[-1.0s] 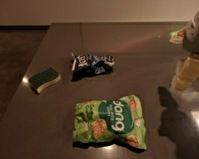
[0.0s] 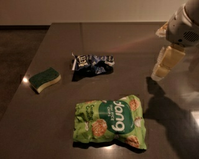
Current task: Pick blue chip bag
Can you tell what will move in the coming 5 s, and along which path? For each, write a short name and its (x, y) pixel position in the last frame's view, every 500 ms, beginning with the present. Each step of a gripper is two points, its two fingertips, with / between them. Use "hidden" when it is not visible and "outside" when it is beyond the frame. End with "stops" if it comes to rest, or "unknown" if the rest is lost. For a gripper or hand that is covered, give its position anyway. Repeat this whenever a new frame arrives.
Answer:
blue chip bag: (93, 64) (93, 64) (93, 64) (93, 64) (93, 64) (93, 64) (93, 64) (93, 63) (95, 61) (96, 52) (95, 40)
robot gripper: (155, 79)/(156, 34) (134, 71)/(138, 30) (120, 69)/(126, 32) (111, 70)/(117, 36) (104, 73)/(110, 41) (97, 75)/(102, 46) (92, 77)/(96, 51) (92, 70)/(94, 58) (95, 62)/(95, 58) (96, 52)/(97, 48) (96, 40)/(96, 36)

